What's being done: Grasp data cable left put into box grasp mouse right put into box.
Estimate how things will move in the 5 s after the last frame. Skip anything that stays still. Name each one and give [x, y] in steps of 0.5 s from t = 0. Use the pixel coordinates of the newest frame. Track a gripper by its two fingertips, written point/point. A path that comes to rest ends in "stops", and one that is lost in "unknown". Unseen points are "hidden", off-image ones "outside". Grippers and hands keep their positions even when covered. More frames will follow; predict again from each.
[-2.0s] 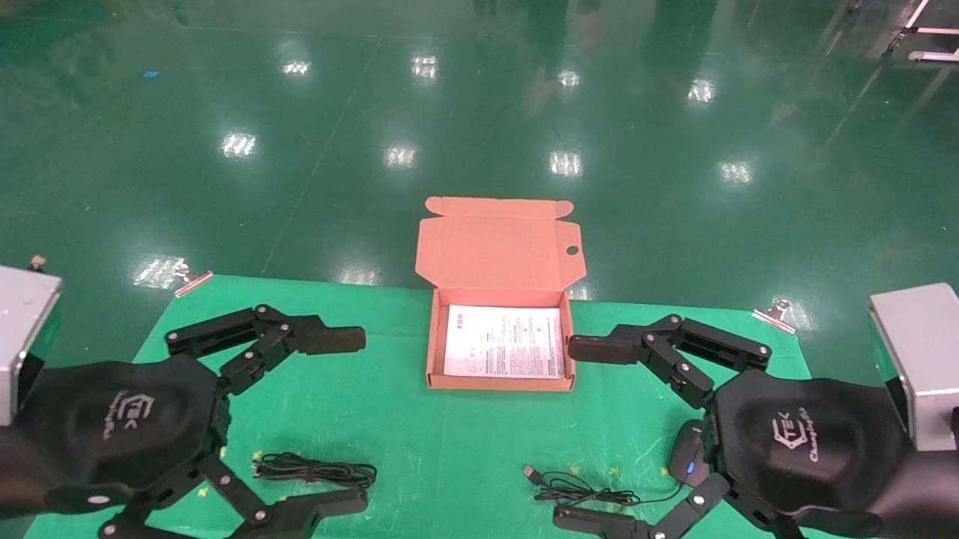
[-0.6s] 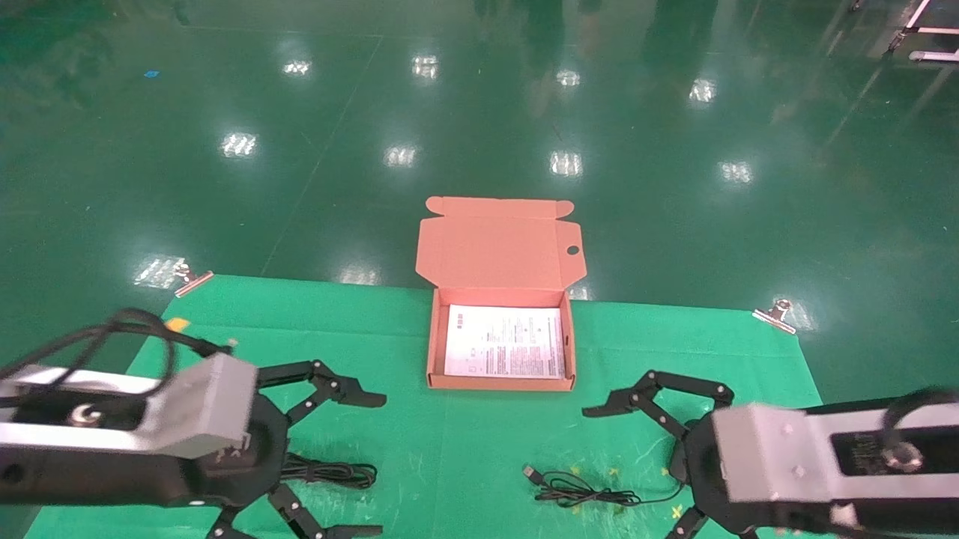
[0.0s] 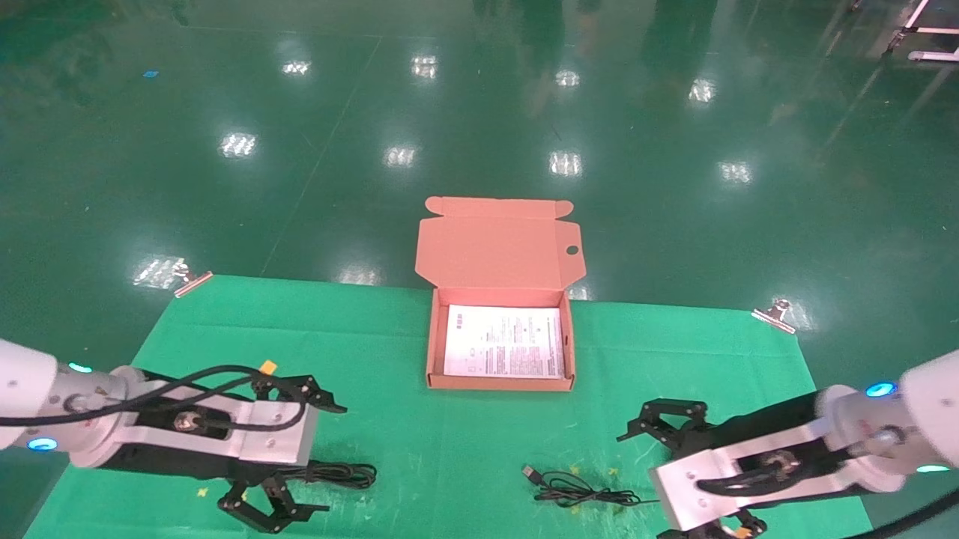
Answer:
coiled black data cable: [315, 472] [315, 472] [315, 472] [315, 472] [315, 472] [315, 472] [316, 472] [318, 469] [307, 458] [322, 349] [370, 231]
black wired mouse: [692, 452] [692, 452] [692, 452] [692, 452] [692, 452] [692, 452] [692, 452] [692, 452] [691, 449] [626, 338] [593, 238]
robot's left gripper: [317, 507]/[336, 432] [303, 495]/[316, 429] [305, 504]/[312, 442] [310, 507]/[315, 447] [305, 506]/[310, 447] [305, 505]/[309, 450] [309, 495]/[312, 459] [311, 483]/[312, 471] [302, 467]/[303, 458] [309, 382]/[310, 373] [349, 266]/[349, 257]
robot's right gripper: [661, 534]/[628, 458] [653, 532]/[626, 464] outside/[619, 473] [628, 533]/[611, 470] [626, 536]/[608, 474] [625, 533]/[608, 474] [620, 524]/[608, 483] [614, 509]/[611, 495] [627, 458]/[626, 453] [644, 309]/[644, 305] [573, 172]/[574, 168]

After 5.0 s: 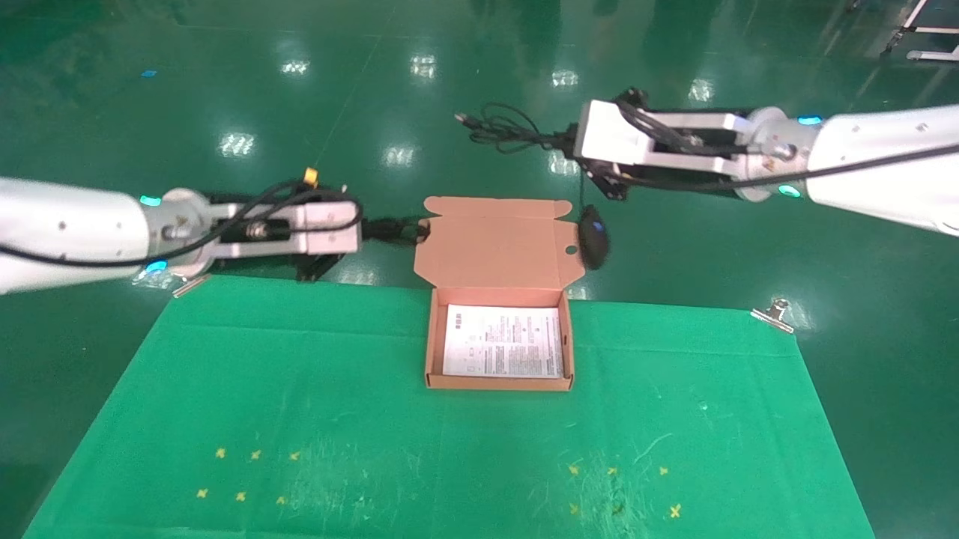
coiled black data cable: [370, 231] [366, 235] [362, 239] [333, 260] [323, 273] [321, 275] [321, 275] [321, 275] [413, 298] [482, 318] [505, 332]
black wired mouse: [593, 238] [552, 246] [510, 254] [517, 296] [491, 333] [477, 345] [468, 352] [470, 356] stops
robot's left gripper: [349, 266]/[349, 257] [367, 203]/[366, 194] [355, 232]/[355, 223] [325, 270]/[324, 261] [305, 289]/[305, 280] [304, 289]/[304, 280] [304, 289]/[304, 281] [308, 290]/[308, 282] [391, 304]/[391, 296] [474, 327]/[475, 320] [490, 342]/[491, 334]
robot's right gripper: [573, 172]/[574, 168] [523, 127]/[524, 122] [516, 161]/[516, 157] [489, 218]/[489, 213] [458, 271]/[458, 267] [464, 311]/[464, 307] [486, 332]/[487, 328] [488, 333]/[490, 326] [535, 300]/[544, 273] [608, 297]/[626, 247] [628, 297]/[651, 241]

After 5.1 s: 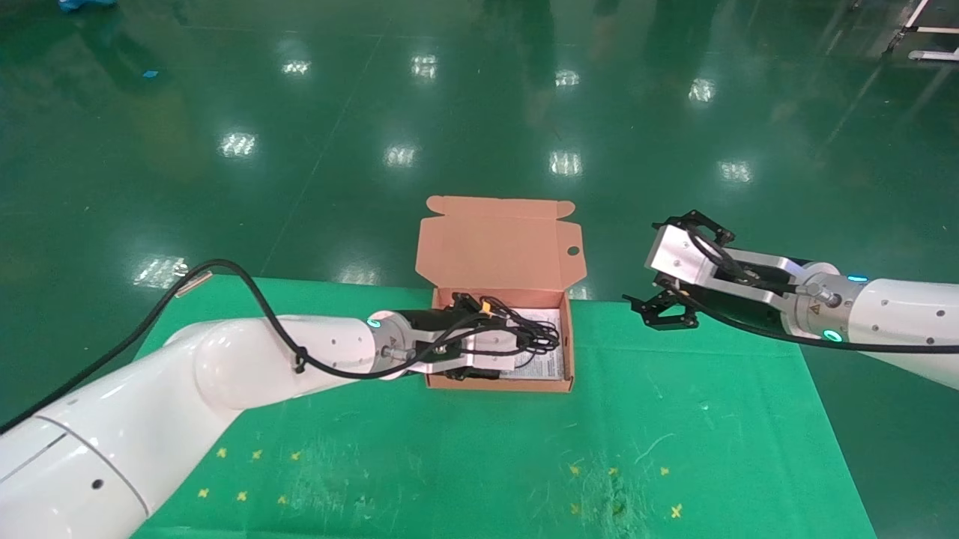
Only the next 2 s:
robot's left gripper: [491, 343]/[491, 335] [489, 345]/[491, 333] [478, 320]/[478, 292] [455, 279]/[450, 231] [457, 317]/[442, 259]
robot's right gripper: [628, 297]/[651, 241] [628, 297]/[651, 241] [633, 276]/[657, 219] [644, 256]/[667, 195] [615, 301]/[640, 242]

